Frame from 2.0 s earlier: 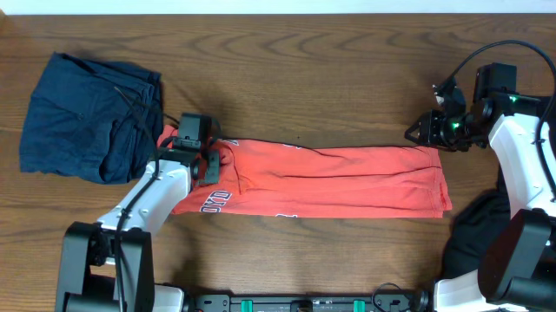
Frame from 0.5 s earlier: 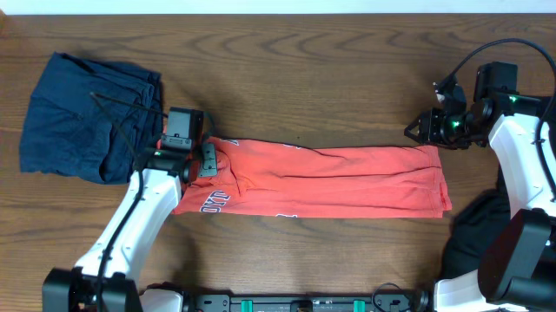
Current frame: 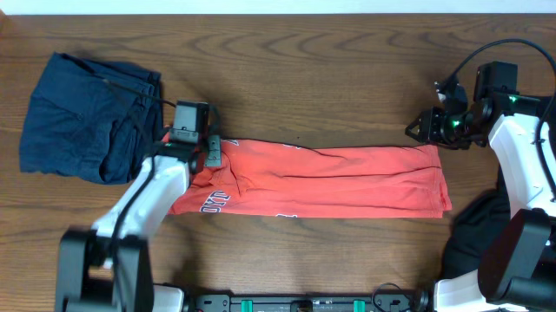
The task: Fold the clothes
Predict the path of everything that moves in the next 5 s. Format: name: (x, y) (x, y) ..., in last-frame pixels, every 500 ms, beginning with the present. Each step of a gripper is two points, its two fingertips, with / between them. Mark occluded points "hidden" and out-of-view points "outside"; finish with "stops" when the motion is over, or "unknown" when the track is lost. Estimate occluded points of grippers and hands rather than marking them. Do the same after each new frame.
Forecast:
red T-shirt with lettering: (305, 179) (305, 179) (305, 179) (312, 178) (327, 173) (312, 174) (307, 174) (304, 174) stops
robot's left gripper: (200, 148)/(207, 148) (193, 152)/(214, 152) (197, 153)/(220, 153) stops
robot's right gripper: (407, 131)/(421, 134) (446, 147)/(472, 162) (424, 169)/(440, 184) (434, 176)/(435, 176) (463, 152)/(463, 152) (403, 151)/(403, 151) (394, 165)/(403, 166) (403, 155)/(403, 155) (368, 184)/(368, 184) (409, 141)/(432, 147) (395, 161)/(411, 170)

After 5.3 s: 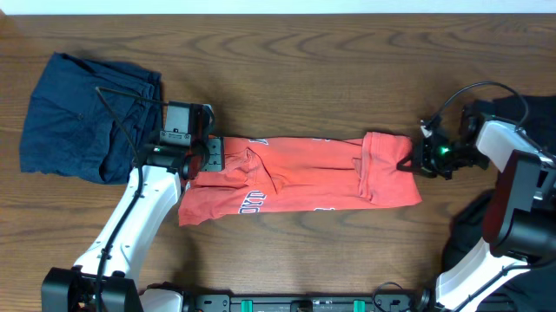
red T-shirt with lettering: (301, 175) (331, 170) (320, 171) (313, 171) (318, 171) (319, 171) (328, 171) (329, 171) (319, 172) stops
robot's left gripper: (198, 150)/(221, 150) (198, 148)/(222, 148) (198, 148)/(222, 148) (198, 148)/(222, 148) (198, 148)/(222, 148) (198, 148)/(222, 148) (198, 148)/(222, 148) (198, 148)/(222, 148) (198, 148)/(222, 148) (198, 148)/(222, 148) (210, 156)/(233, 156)
robot's right gripper: (401, 167)/(401, 167) (433, 144)/(433, 144) (384, 147)/(384, 147) (362, 151)/(363, 151) (400, 146)/(400, 146) (410, 143)/(410, 143) (442, 140)/(443, 140) (411, 144)/(411, 144) (355, 159)/(368, 156) (355, 153)/(381, 148) (340, 143)/(343, 143)

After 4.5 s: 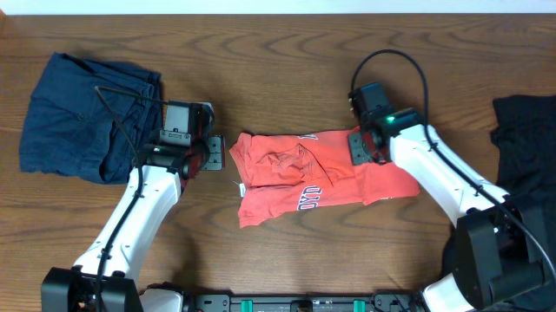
red T-shirt with lettering: (321, 172) (321, 172) (322, 172) (316, 170) (314, 167) (314, 173) (287, 174) (277, 169) (285, 168) (297, 168) (308, 168)
robot's left gripper: (199, 148)/(222, 148) (209, 157)/(234, 157) (213, 159)/(244, 159) (234, 172)/(262, 171) (256, 167)/(277, 164) (257, 189)/(259, 189) (224, 174)/(226, 174) (223, 164)/(225, 164) (288, 150)/(296, 150) (317, 167)/(335, 170) (274, 144)/(303, 149)
robot's right gripper: (356, 151)/(380, 147) (338, 142)/(344, 142) (369, 154)/(369, 154) (355, 164)/(355, 164) (350, 165)/(350, 165) (355, 170)/(355, 170) (367, 156)/(367, 156) (342, 172)/(342, 172) (341, 173)/(341, 173) (342, 176)/(352, 177) (329, 148)/(344, 143)

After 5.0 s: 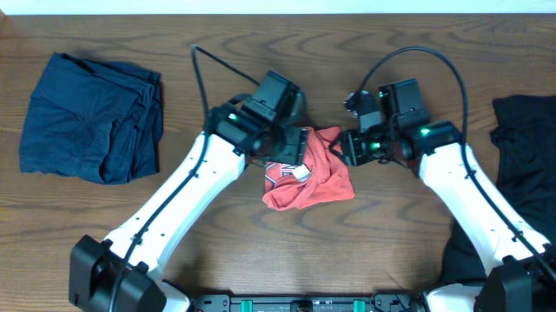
red T-shirt with lettering: (308, 168) (308, 168) (310, 166) (310, 166) (310, 166) (310, 166) (310, 166) (310, 166) (318, 158) stops
robot's left gripper: (274, 144)/(303, 149) (237, 135)/(258, 136) (251, 142)/(270, 142) (256, 148)/(275, 149) (257, 148)/(275, 149) (258, 145)/(277, 146) (258, 145)/(277, 146) (258, 145)/(277, 146) (258, 146)/(277, 146) (239, 146)/(257, 145) (199, 127)/(219, 123)
robot's right gripper: (329, 148)/(344, 143) (313, 152)/(313, 152) (362, 126)/(376, 126) (312, 143)/(336, 143) (329, 132)/(329, 132) (316, 135)/(333, 143) (301, 130)/(317, 139) (330, 133)/(330, 133) (351, 120)/(366, 123) (292, 171)/(310, 161) (282, 185)/(295, 175)

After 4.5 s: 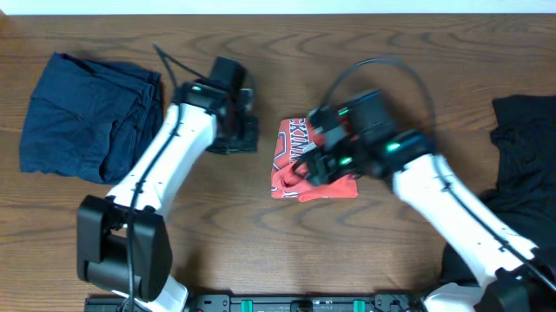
red T-shirt with lettering: (318, 158) (318, 158) (318, 158) (319, 158) (320, 160) (319, 159) (334, 146) (334, 147) (334, 150) (342, 170) (341, 168)
robot's left gripper: (239, 146)/(257, 145) (199, 127)/(219, 123) (198, 126)/(219, 123) (198, 127)/(219, 123) (211, 129)/(236, 127) (222, 133)/(245, 132) (222, 129)/(246, 128) (232, 127)/(252, 128) (260, 129)/(279, 131) (310, 136)/(319, 138) (301, 136)/(314, 138)
robot's right gripper: (292, 171)/(310, 161) (282, 185)/(295, 175) (301, 162)/(301, 162) (364, 172)/(384, 169) (356, 142)/(382, 143) (353, 135)/(353, 135) (365, 111)/(370, 110) (346, 115)/(346, 115) (331, 137)/(331, 138) (344, 150)/(346, 151) (363, 165)/(364, 165)

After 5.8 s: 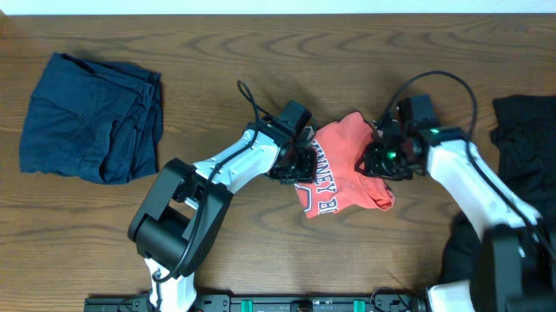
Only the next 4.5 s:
red T-shirt with lettering: (342, 166) (344, 163) (341, 160) (336, 159) (336, 159) (332, 159) (307, 157) (284, 155) stops
robot's left gripper: (306, 179)/(317, 179) (309, 176)/(318, 175) (299, 172)/(307, 172) (282, 172)/(293, 172) (282, 184)/(301, 184) (295, 191)/(302, 191) (245, 145)/(249, 145) (228, 142)/(251, 136) (225, 171)/(247, 165) (223, 178)/(249, 172)
robot's right gripper: (356, 168)/(370, 170) (356, 187)/(366, 187) (364, 154)/(364, 154) (360, 149)/(369, 148) (341, 161)/(348, 160) (358, 134)/(363, 134) (347, 129)/(361, 127) (320, 155)/(327, 153) (331, 166)/(336, 164) (319, 120)/(331, 116)

